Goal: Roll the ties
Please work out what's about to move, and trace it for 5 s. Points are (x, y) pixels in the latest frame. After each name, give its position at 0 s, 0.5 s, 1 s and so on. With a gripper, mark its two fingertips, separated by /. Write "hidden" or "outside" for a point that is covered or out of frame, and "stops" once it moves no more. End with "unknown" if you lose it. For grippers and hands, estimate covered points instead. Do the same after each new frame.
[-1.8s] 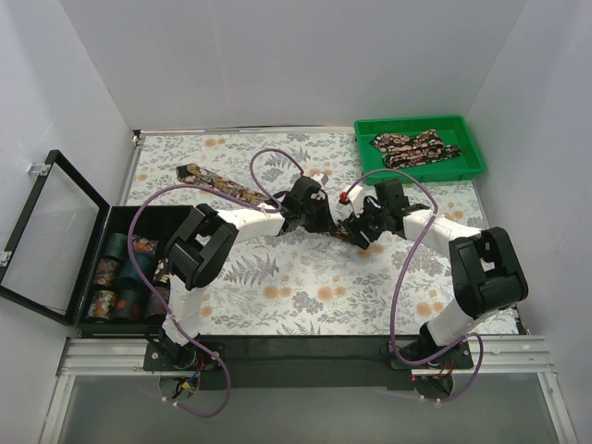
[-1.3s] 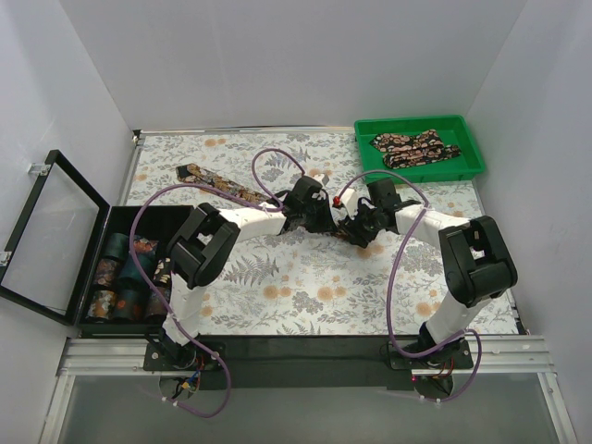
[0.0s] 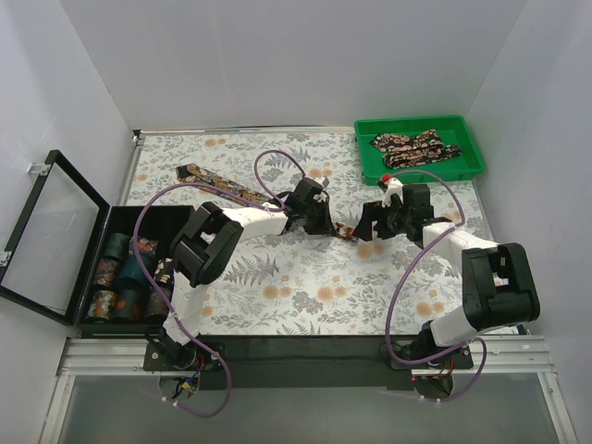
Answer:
brown patterned tie: (257, 199) (257, 199) (257, 199) (257, 199) (257, 199) (257, 199) (261, 204) (264, 207) (271, 213) (293, 237) (292, 243)
robot's left gripper: (333, 233)/(336, 232) (332, 232)/(335, 232) (332, 232)/(335, 231) (333, 232)/(336, 232) (333, 232)/(336, 232) (332, 232)/(335, 232) (297, 211)/(312, 207) (256, 187)/(268, 183) (253, 202)/(262, 199) (261, 235)/(269, 230) (253, 268)/(261, 261)
robot's right gripper: (353, 232)/(372, 228) (350, 234)/(361, 238) (348, 230)/(357, 236) (346, 228)/(354, 233) (342, 226)/(348, 231) (344, 232)/(345, 233) (348, 237)/(349, 238) (353, 239)/(354, 240) (364, 238)/(366, 238) (385, 230)/(386, 231) (391, 229)/(393, 229)

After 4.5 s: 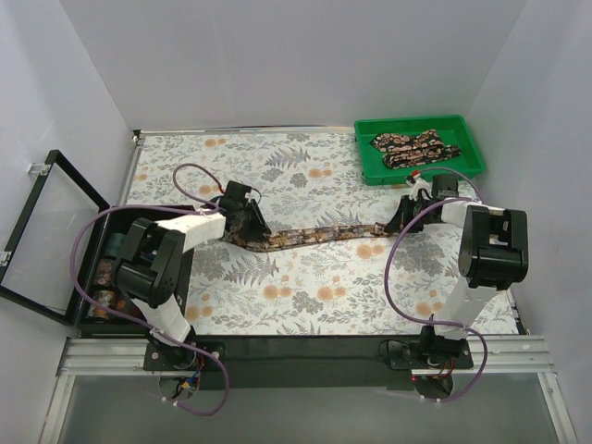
brown patterned tie: (294, 239) (292, 244) (290, 249) (289, 253) (295, 253) (295, 254) (292, 255) (289, 255) (282, 256) stops
robot's left gripper: (262, 237)/(270, 232) (251, 269)/(260, 262) (244, 231)/(273, 225) (264, 240)/(290, 244) (264, 241)/(289, 244) (265, 243)/(279, 244) (264, 242)/(277, 243) (263, 242)/(276, 243) (262, 242)/(276, 243) (262, 242)/(276, 242) (273, 237)/(289, 236)
robot's right gripper: (386, 230)/(388, 230) (391, 229)/(393, 229) (386, 228)/(388, 228) (393, 224)/(395, 223) (402, 223)/(403, 221) (397, 226)/(399, 224) (385, 237)/(386, 235) (379, 240)/(385, 231) (368, 241)/(379, 228) (356, 240)/(371, 225) (355, 223)/(374, 211)

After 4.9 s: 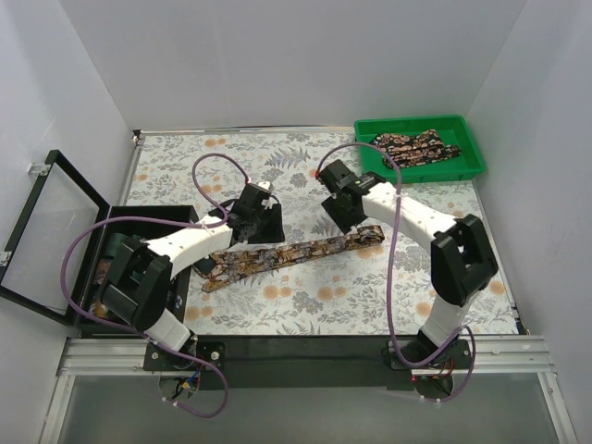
robot's left gripper: (268, 239)/(284, 238) (325, 224)/(342, 216) (357, 237)/(370, 230) (364, 237)/(372, 232) (366, 240)/(370, 237) (360, 244)/(370, 238) (349, 223)/(374, 227) (363, 220)/(380, 245) (366, 230)/(379, 257) (374, 230)/(383, 249) (377, 235)/(381, 245)
robot's right gripper: (352, 227)/(371, 213) (386, 218)/(410, 220) (387, 211)/(404, 220) (381, 217)/(396, 225) (378, 226)/(391, 234) (376, 226)/(387, 233) (393, 211)/(412, 220) (406, 214)/(431, 226) (405, 225)/(430, 237) (402, 227)/(426, 238) (399, 231)/(422, 242)

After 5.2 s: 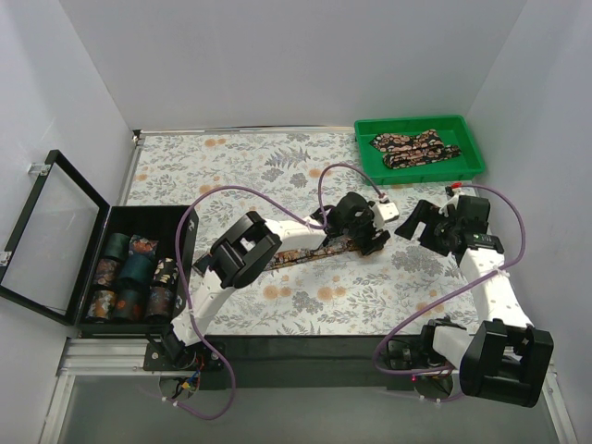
brown patterned tie: (280, 256) (280, 256) (280, 256) (280, 256) (280, 256) (280, 256) (286, 255) (294, 253) (301, 251) (298, 252) (291, 253)
robot's left gripper: (374, 230)/(382, 248) (360, 218)/(380, 241) (358, 217)/(373, 223) (365, 235)/(371, 236) (362, 238)/(367, 238) (357, 241)/(361, 241) (356, 243)/(360, 243) (343, 243)/(357, 243) (284, 221)/(306, 220) (260, 219)/(283, 218) (256, 215)/(279, 213)
robot's right gripper: (397, 231)/(420, 242) (400, 211)/(423, 219) (389, 210)/(407, 218) (381, 222)/(395, 230) (376, 227)/(388, 232) (369, 233)/(379, 236) (363, 236)/(370, 238) (370, 237)/(374, 237) (385, 221)/(390, 218) (377, 234)/(381, 230) (363, 244)/(376, 229)

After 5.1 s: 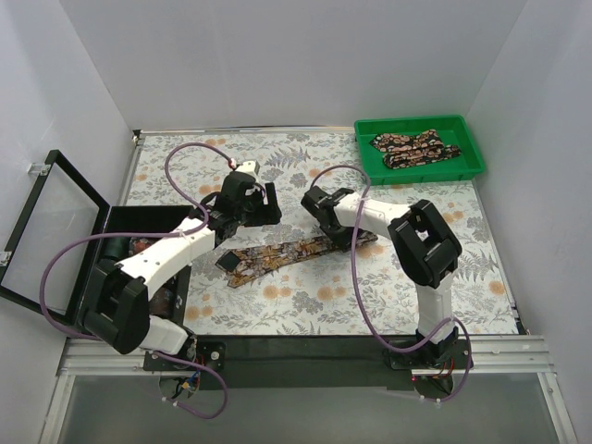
robot's left gripper: (257, 215)/(279, 213) (271, 216)/(296, 218) (322, 221)/(346, 243) (343, 225)/(359, 252) (350, 230)/(360, 250) (352, 233)/(359, 247) (340, 222)/(360, 244) (358, 222)/(366, 226) (352, 234)/(356, 236) (347, 239)/(351, 240) (347, 239)/(351, 240)
robot's right gripper: (357, 245)/(373, 229) (335, 234)/(360, 216) (367, 224)/(397, 223) (377, 218)/(402, 226) (373, 219)/(396, 227) (372, 222)/(393, 230) (372, 219)/(392, 228) (368, 224)/(385, 232) (364, 229)/(376, 235) (357, 233)/(366, 237) (354, 235)/(359, 237)

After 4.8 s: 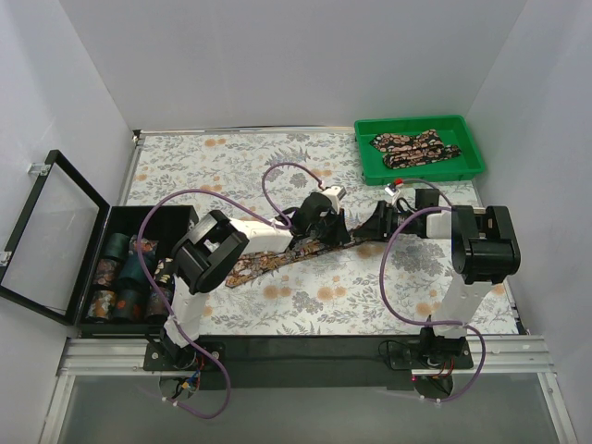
brown patterned tie: (287, 253) (293, 248) (301, 242) (304, 241) stops
robot's left gripper: (346, 238)/(351, 239) (342, 240)/(353, 241) (284, 217)/(309, 222) (262, 243)/(286, 249) (244, 264)/(260, 261) (248, 266)/(260, 263) (254, 266)/(257, 265) (253, 242)/(256, 241) (244, 246)/(249, 245) (239, 236)/(265, 234) (253, 239)/(276, 242)
robot's right gripper: (353, 234)/(360, 237) (356, 236)/(359, 237) (374, 224)/(379, 224) (378, 226)/(383, 225) (377, 226)/(382, 225) (377, 226)/(381, 225) (376, 226)/(381, 225) (376, 226)/(381, 225) (378, 225)/(383, 225) stops

